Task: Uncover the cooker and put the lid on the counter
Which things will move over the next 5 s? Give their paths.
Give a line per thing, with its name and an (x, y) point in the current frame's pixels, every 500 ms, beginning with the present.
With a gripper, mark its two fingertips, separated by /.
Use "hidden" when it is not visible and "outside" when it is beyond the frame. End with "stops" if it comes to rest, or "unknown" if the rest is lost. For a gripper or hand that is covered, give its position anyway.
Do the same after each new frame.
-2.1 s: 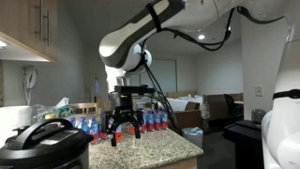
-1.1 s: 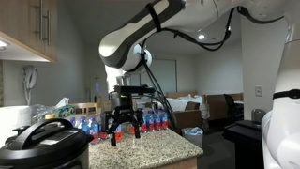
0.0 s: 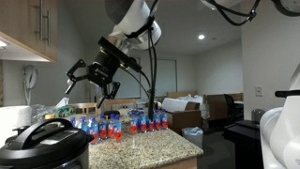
gripper: (96, 107)/(68, 95) (79, 99)/(53, 78) (73, 99)/(47, 76) (53, 97)/(31, 74) (29, 104)/(12, 83) (5, 92)/outside (5, 93)/outside (9, 93)/outside (25, 95)/(15, 71) (36, 96)/(30, 73) (40, 102)/(35, 80)

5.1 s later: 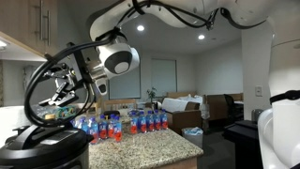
gripper: (40, 104)/(35, 82) (43, 106)/(40, 85) (43, 105)/(41, 84) (48, 108)/(45, 88) (51, 112)/(49, 92) (51, 111)/(52, 93) (53, 110)/(53, 92) (59, 99)/(58, 82) (63, 102)/(60, 87) (67, 97)/(63, 85) (65, 92)/(62, 82)

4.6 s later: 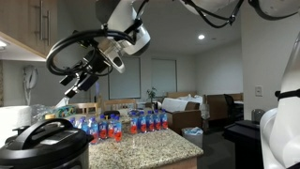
gripper: (68, 96)/(63, 85) (65, 92)/(62, 82) (65, 92)/(62, 82) (66, 93)/(62, 83) (68, 96)/(63, 86) (68, 96)/(63, 86) (70, 99)/(62, 91) (76, 98)/(69, 88) (82, 102)/(74, 93) (82, 102)/(74, 93) (84, 100)/(77, 89)

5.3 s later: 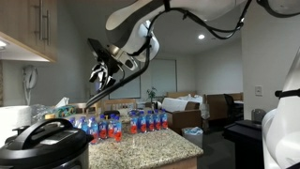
gripper: (96, 95)/(91, 83) (102, 109)/(95, 96) (97, 113)/(86, 98) (95, 113)/(83, 97) (97, 113)/(85, 96) (76, 114)/(61, 95) (48, 127)/(32, 108) (48, 128)/(37, 109) (37, 133)/(30, 122) (38, 126)/(37, 124) (35, 119)/(34, 117)

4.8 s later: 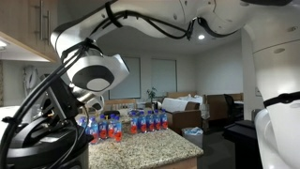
gripper: (37, 123)/(36, 121) (37, 118)/(36, 116) (34, 121)/(33, 119) (32, 123)/(30, 121) (29, 124)/(28, 123) (33, 123)/(31, 121) (36, 120)/(35, 118) stops

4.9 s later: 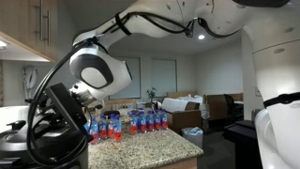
black cooker lid: (40, 143) (40, 143) (40, 143) (40, 143) (40, 143) (40, 143) (39, 143) (37, 138) (50, 125) (66, 109) (79, 95)
gripper: (36, 119)/(35, 118) (36, 119)/(35, 118) (37, 119)/(35, 118) (37, 119)/(35, 118) (37, 119)/(36, 118) (37, 119)/(36, 118) (34, 119)/(33, 117) (23, 115)/(22, 113) (37, 111)/(35, 110) (60, 87)/(59, 85) (79, 79)/(79, 78)

